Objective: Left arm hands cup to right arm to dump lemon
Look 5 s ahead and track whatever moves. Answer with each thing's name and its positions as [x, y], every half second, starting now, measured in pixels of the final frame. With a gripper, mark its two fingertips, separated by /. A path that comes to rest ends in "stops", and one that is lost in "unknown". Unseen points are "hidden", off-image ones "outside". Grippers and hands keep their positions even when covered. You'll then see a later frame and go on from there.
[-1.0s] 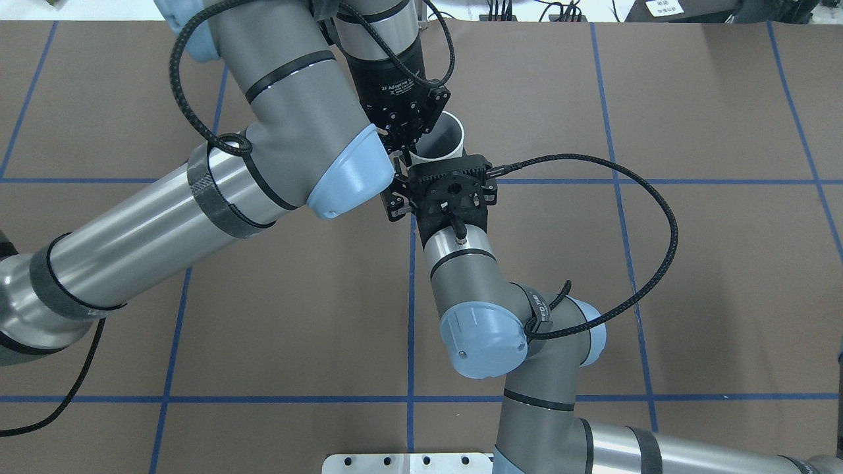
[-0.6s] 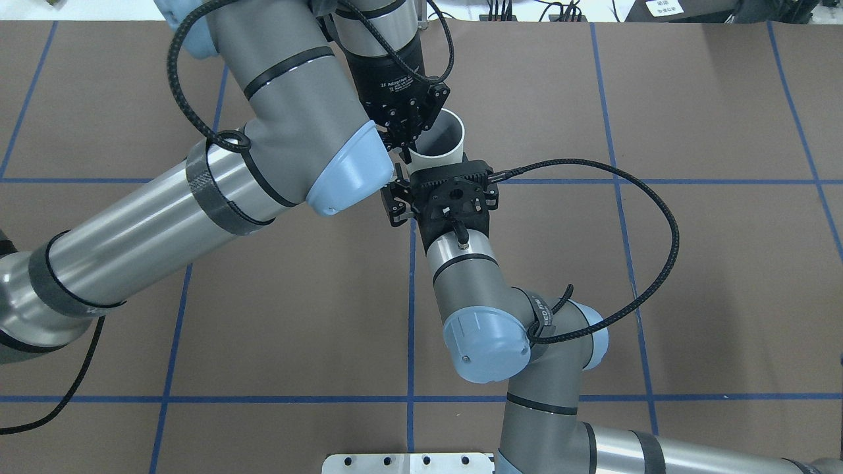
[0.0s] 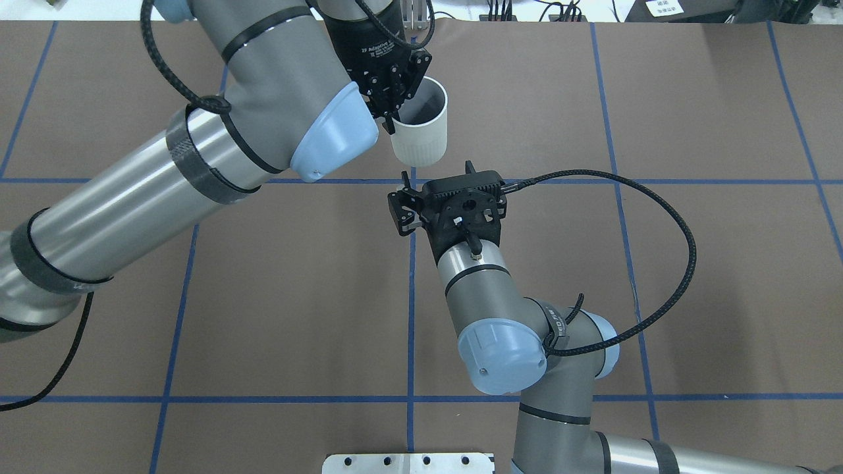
white mug: [419, 122] [373, 76] [255, 101] [159, 145] [94, 185] [68, 206] [65, 212] [62, 214] [64, 222] stops
robot's left gripper: [391, 126]/[393, 125] [344, 74]/[346, 73] [217, 98]/[220, 98] [118, 148]/[120, 147] [54, 187]/[56, 187] [34, 207]/[36, 207] [34, 212]/[36, 212] [34, 214]/[36, 214] [21, 214]/[47, 214] [1, 203]/[56, 204] outside
robot's right gripper: [406, 175]/[464, 165] [409, 177]/[468, 167] [439, 169]/[494, 158] [496, 147]/[547, 137] [580, 148]/[629, 132] [680, 158]/[727, 136] [764, 169]/[811, 145] [793, 188]/[839, 168] [804, 187]/outside [825, 182]/outside outside

